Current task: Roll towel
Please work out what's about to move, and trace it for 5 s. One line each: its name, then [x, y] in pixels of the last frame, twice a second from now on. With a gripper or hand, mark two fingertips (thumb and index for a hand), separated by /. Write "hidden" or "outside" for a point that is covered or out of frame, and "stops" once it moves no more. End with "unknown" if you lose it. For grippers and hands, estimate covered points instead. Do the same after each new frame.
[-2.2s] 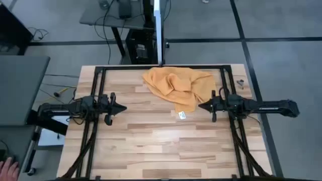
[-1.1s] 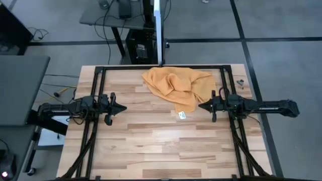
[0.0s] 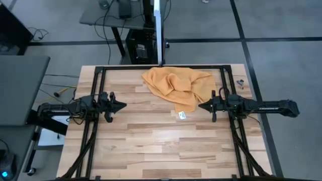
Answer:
orange towel: [180, 86] [180, 86] [180, 86] [180, 86] [181, 92] [183, 98] [183, 100] [183, 100] [182, 101] [181, 104] [178, 113]
robot's left gripper: [126, 105]/[126, 105] [126, 94]/[126, 94] [178, 100]/[179, 100] [184, 103]/[184, 103] [168, 112]/[168, 113] [159, 116]/[159, 116] [159, 117]/[159, 117] [161, 117]/[161, 118] [169, 124]/[169, 124] [152, 138]/[152, 138] [141, 154]/[141, 154]
robot's right gripper: [198, 105]/[198, 105] [199, 100]/[199, 100] [199, 101]/[199, 101] [207, 97]/[207, 97] [203, 105]/[203, 105] [200, 128]/[200, 128] [199, 132]/[199, 128] [195, 130]/[196, 128] [194, 130]/[194, 130] [195, 133]/[195, 133] [199, 149]/[199, 149]

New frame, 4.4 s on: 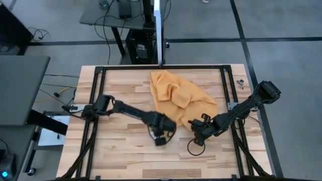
orange towel: [181, 102] [178, 111] [175, 121] [174, 128] [168, 140] [168, 141] [168, 141] [168, 139] [168, 128] stops
robot's left gripper: [157, 134]/[157, 134] [141, 154]/[141, 154] [151, 146]/[151, 146] [151, 153]/[151, 153] [142, 161]/[142, 161] [150, 126]/[152, 130] [154, 116]/[157, 120] [164, 92]/[164, 92] [160, 69]/[160, 71] [156, 97]/[156, 102] [153, 104]/[152, 110]
robot's right gripper: [195, 131]/[195, 131] [198, 146]/[198, 146] [201, 160]/[201, 155] [198, 150]/[201, 147] [195, 163]/[197, 159] [183, 137]/[185, 132] [178, 123]/[180, 117] [178, 118]/[181, 113] [178, 115]/[182, 112] [178, 114]/[181, 110] [175, 120]/[178, 115]

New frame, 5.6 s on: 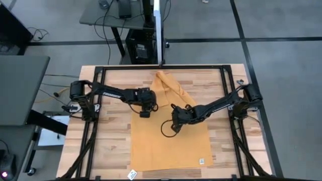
robot's left gripper: [151, 101]/[152, 105] [141, 83]/[141, 83] [127, 83]/[128, 85] [134, 79]/[135, 82] [135, 90]/[136, 95] [141, 92]/[140, 97] [140, 95]/[140, 96] [127, 71]/[127, 71] [124, 70]/[126, 72] [142, 103]/[143, 105] [141, 124]/[143, 126]
robot's right gripper: [174, 122]/[177, 117] [176, 127]/[179, 123] [175, 127]/[179, 123] [173, 115]/[177, 110] [174, 121]/[177, 117] [174, 121]/[177, 116] [174, 120]/[177, 116] [179, 126]/[183, 122] [178, 120]/[181, 116] [167, 98]/[170, 96] [179, 91]/[183, 88]

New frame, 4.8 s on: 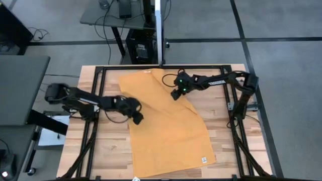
robot's left gripper: [142, 117]/[144, 119] [142, 126]/[144, 127] [141, 123]/[142, 125] [138, 128]/[140, 130] [139, 112]/[140, 114] [141, 99]/[141, 104] [143, 139]/[142, 147] [147, 180]/outside [143, 176]/outside [141, 179]/outside [143, 179]/outside
robot's right gripper: [172, 95]/[176, 93] [187, 80]/[190, 77] [174, 79]/[177, 78] [185, 77]/[188, 75] [188, 61]/[190, 60] [191, 86]/[192, 82] [211, 147]/[209, 137] [216, 163]/[214, 153] [213, 166]/[211, 156] [211, 167]/[208, 158] [210, 166]/[207, 158]

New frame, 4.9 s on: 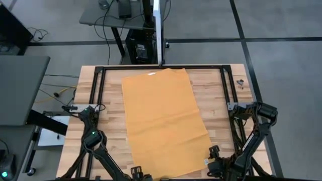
orange towel: [168, 124] [167, 124] [167, 123] [166, 122] [165, 124] [164, 125] [163, 121] [163, 115] [162, 112] [162, 110] [162, 108]
robot's left gripper: [143, 180]/outside [141, 178]/outside [137, 177]/[137, 177] [136, 180]/[136, 180] outside [129, 156]/[129, 156] [128, 123]/[128, 123] [128, 104]/[128, 104] [127, 98]/[127, 98] [126, 94]/[126, 94] [126, 90]/[126, 90]
robot's right gripper: [211, 167]/[208, 158] [209, 167]/[206, 159] [208, 164]/[208, 164] [212, 164]/[212, 164] outside [207, 143]/[207, 143] [196, 114]/[196, 114] [194, 96]/[194, 96] [192, 89]/[192, 89] [192, 83]/[192, 83] [190, 82]/[190, 82]

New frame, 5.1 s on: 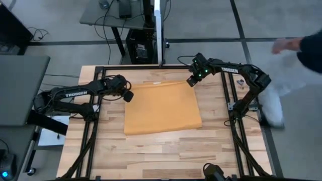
orange towel: [162, 108] [162, 106] [163, 106] [163, 106] [165, 106] [168, 106] [169, 106] [165, 109] [160, 110] stops
human hand on the right: [273, 49]/[274, 53] [250, 51]/[253, 57] outside outside outside outside outside outside outside outside outside
robot's left gripper: [127, 90]/[127, 90] [124, 84]/[127, 86] [130, 90]/[133, 92] [133, 99]/[136, 102] [124, 107]/[127, 110] [135, 101]/[137, 104] [140, 117]/[141, 120] [134, 123]/[135, 127] [138, 116]/[140, 119] [136, 127]/[140, 130] [130, 123]/[134, 126]
robot's right gripper: [190, 82]/[190, 82] [191, 80]/[193, 79] [185, 83]/[187, 81] [183, 101]/[185, 95] [188, 109]/[190, 104] [186, 106]/[189, 101] [191, 122]/[194, 116] [197, 126]/[199, 120] [190, 126]/[191, 120] [188, 95]/[191, 91] [192, 103]/[195, 99]

